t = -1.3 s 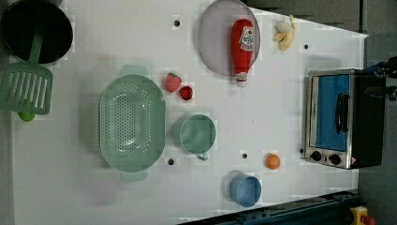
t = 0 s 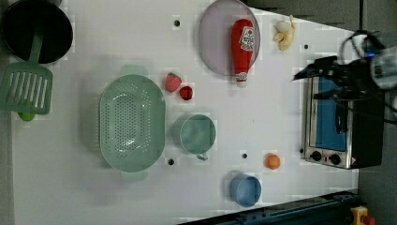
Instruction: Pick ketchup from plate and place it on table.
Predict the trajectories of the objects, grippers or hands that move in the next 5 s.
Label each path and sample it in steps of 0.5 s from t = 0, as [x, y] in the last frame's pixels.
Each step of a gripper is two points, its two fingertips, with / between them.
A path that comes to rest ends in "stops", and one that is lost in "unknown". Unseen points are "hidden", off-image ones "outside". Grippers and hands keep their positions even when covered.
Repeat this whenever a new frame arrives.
red plush ketchup bottle: [243, 50] [243, 50] [243, 50] [243, 50] [241, 48] [247, 44] [293, 57] [330, 72] [302, 95] [274, 118] [264, 124]
black robot gripper: [293, 78]/[313, 97] [263, 72]/[285, 82] [245, 63]/[265, 69] [231, 61]/[250, 65] [230, 50]/[248, 53] [235, 45]/[253, 48] [279, 56]/[300, 62] [315, 68]/[337, 76] [289, 90]/[309, 100] [262, 113]/[280, 123] [271, 108]/[290, 121]

